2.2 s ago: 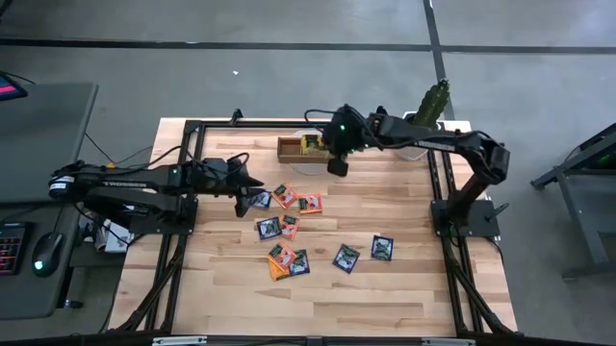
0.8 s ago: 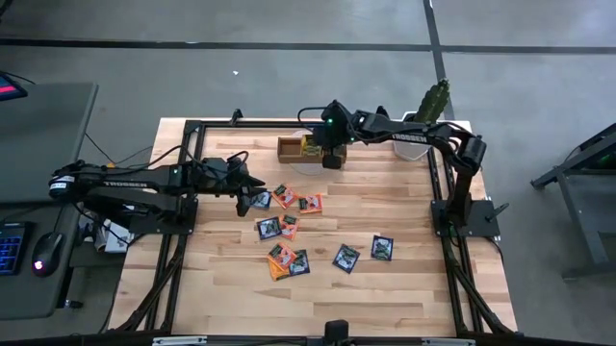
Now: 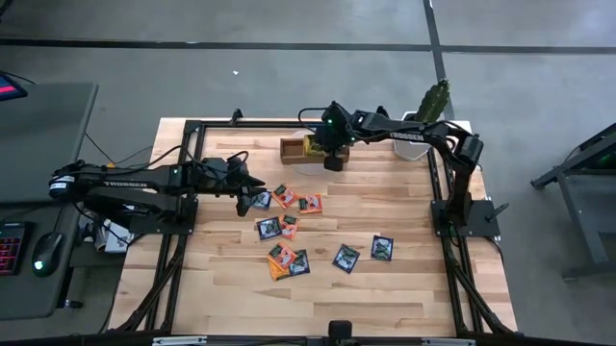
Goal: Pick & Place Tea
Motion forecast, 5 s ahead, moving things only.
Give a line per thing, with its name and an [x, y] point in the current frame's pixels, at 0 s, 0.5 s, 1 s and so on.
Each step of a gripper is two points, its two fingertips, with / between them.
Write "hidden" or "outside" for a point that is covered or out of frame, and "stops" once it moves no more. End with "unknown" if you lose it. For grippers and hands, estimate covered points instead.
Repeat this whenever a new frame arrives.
robot's left gripper: [265, 184]/[267, 189] [265, 183]/[266, 188] [258, 185]/[260, 189] [240, 192]/[243, 196] [242, 204]/[245, 208] [239, 205]/[242, 209] [240, 205]/[243, 209] [240, 204]/[243, 208] [243, 203]/[245, 207] [241, 199]/[244, 202] [241, 207]/[249, 209]
robot's right gripper: [320, 149]/[320, 149] [319, 150]/[320, 146] [318, 146]/[320, 136] [297, 175]/[297, 174] [281, 193]/[281, 193] [265, 205]/[265, 205] [267, 205]/[267, 205] [265, 203]/[265, 203] [270, 207]/[270, 207] [271, 209]/[271, 209] [270, 215]/[270, 215]

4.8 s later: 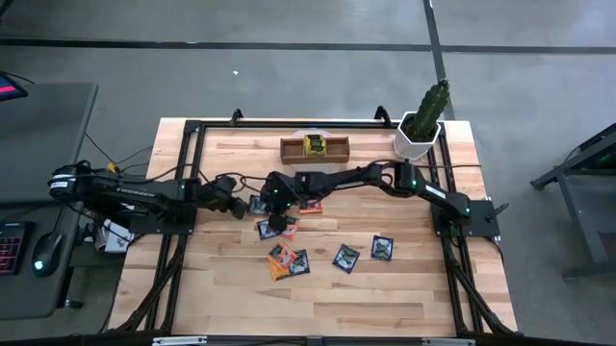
dark blue tea packet: [259, 205] [257, 208] [257, 209] [257, 209] [258, 207] [261, 202] [268, 196] [267, 191] stops
robot's left gripper: [243, 204]/[249, 207] [244, 210]/[250, 211] [244, 211]/[250, 212] [246, 208]/[246, 208] [246, 208]/[246, 208] [255, 199]/[255, 199] [264, 190]/[264, 190] [268, 173]/[268, 173] [268, 165]/[268, 165] [251, 170]/[251, 170] [246, 171]/[246, 171]
robot's right gripper: [271, 213]/[271, 213] [270, 216]/[270, 216] [267, 216]/[267, 216] [267, 216]/[267, 216] [266, 206]/[266, 205] [274, 194]/[275, 191] [309, 160]/[311, 157] [335, 142]/[337, 139] [317, 152]/[318, 150] [285, 192]/[285, 192] [260, 195]/[260, 195]

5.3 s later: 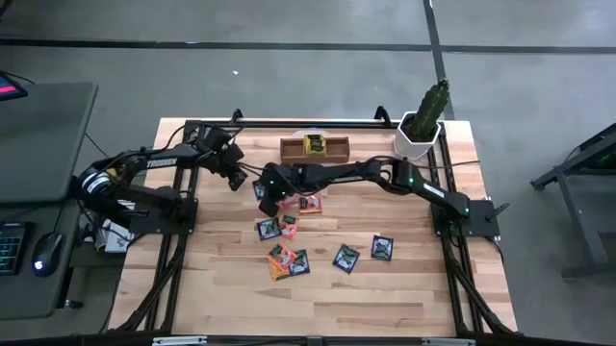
dark blue tea packet: [263, 189] [264, 190] [264, 193] [262, 195] [262, 195] [262, 193] [261, 192] [260, 192] [263, 176] hidden hidden
red-orange tea packet: [286, 196] [286, 196] [286, 196] hidden hidden hidden hidden hidden [289, 182] stops
robot's left gripper: [247, 176]/[247, 176] [252, 174]/[252, 175] [254, 187]/[256, 190] [254, 188]/[256, 191] [255, 194]/[257, 198] [255, 195]/[257, 199] [255, 197]/[255, 197] [255, 197]/[255, 197] [259, 179]/[259, 179] [271, 138]/[271, 138] [287, 131]/[287, 131]
robot's right gripper: [265, 192]/[265, 192] [271, 195]/[271, 195] [270, 197]/[270, 197] [268, 201]/[268, 201] [266, 198]/[266, 198] [266, 192]/[266, 192] [266, 192]/[266, 192] [269, 184]/[269, 184] [312, 160]/[312, 160] [355, 154]/[355, 154] [357, 163]/[357, 163]

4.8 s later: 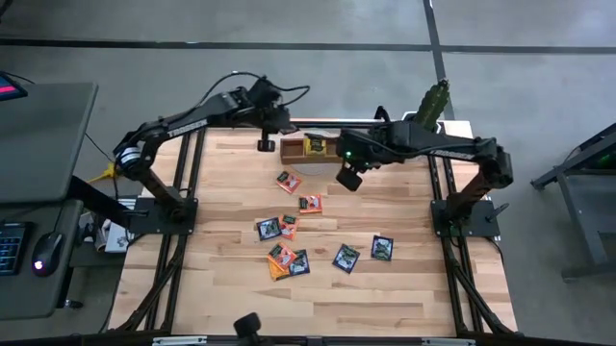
robot's left gripper: [284, 126]/[284, 126] [289, 136]/[289, 136] [288, 138]/[288, 138] [288, 139]/[288, 139] [288, 136]/[288, 140] [286, 121]/[285, 128] [291, 112]/[290, 120] [274, 127]/[274, 135] [249, 174]/[250, 182] [249, 208]/[250, 215] [247, 215]/[248, 222]
robot's right gripper: [353, 160]/[354, 160] [365, 167]/[365, 167] [366, 170]/[366, 170] [366, 169]/[366, 169] [366, 169]/[366, 169] [366, 170]/[366, 170] [365, 172]/[365, 172] [374, 190]/[374, 190] [351, 218]/[351, 218] [293, 229]/[293, 229] [269, 235]/[269, 235]

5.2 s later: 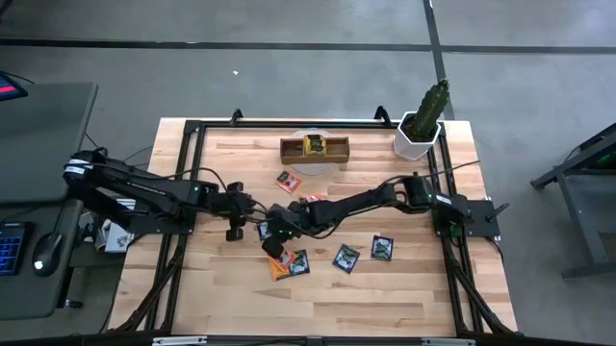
robot's left gripper: [253, 212]/[253, 219] [260, 218]/[259, 225] [262, 221]/[261, 228] [261, 231]/[259, 238] [259, 237]/[257, 244] [259, 237]/[257, 244] [260, 234]/[259, 240] [262, 234]/[260, 240] [263, 234]/[261, 240] [260, 231]/[258, 238] [263, 225]/[263, 232]
robot's right gripper: [271, 232]/[271, 232] [277, 233]/[277, 233] [278, 234]/[278, 234] [279, 230]/[279, 230] [278, 221]/[278, 221] [274, 221]/[274, 221] [273, 234]/[273, 234] [275, 236]/[275, 236] [274, 236]/[274, 236] [276, 240]/[276, 240] [280, 246]/[280, 246]

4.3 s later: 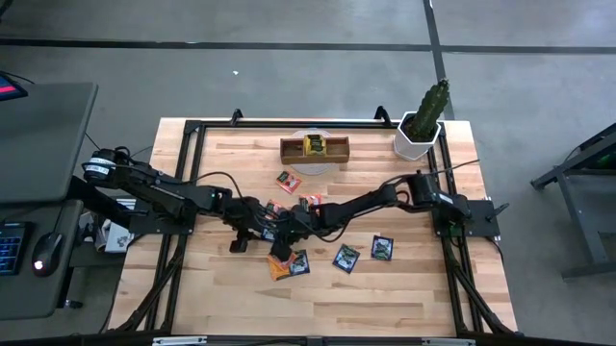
robot's left gripper: [261, 233]/[260, 240] [262, 226]/[261, 232] [261, 230]/[262, 236] [263, 230]/[263, 235] [261, 227]/[263, 230] [259, 228]/[263, 231] [261, 229]/[265, 232] [265, 227]/[269, 230] [269, 225]/[269, 225] [269, 223]/[269, 223] [273, 219]/[273, 219]
robot's right gripper: [274, 237]/[274, 237] [279, 245]/[279, 245] [280, 245]/[280, 245] [280, 245]/[280, 245] [280, 245]/[280, 245] [280, 244]/[280, 244] [279, 243]/[279, 243] [275, 241]/[275, 241] [275, 243]/[275, 243] [276, 241]/[276, 241] [289, 214]/[289, 214]

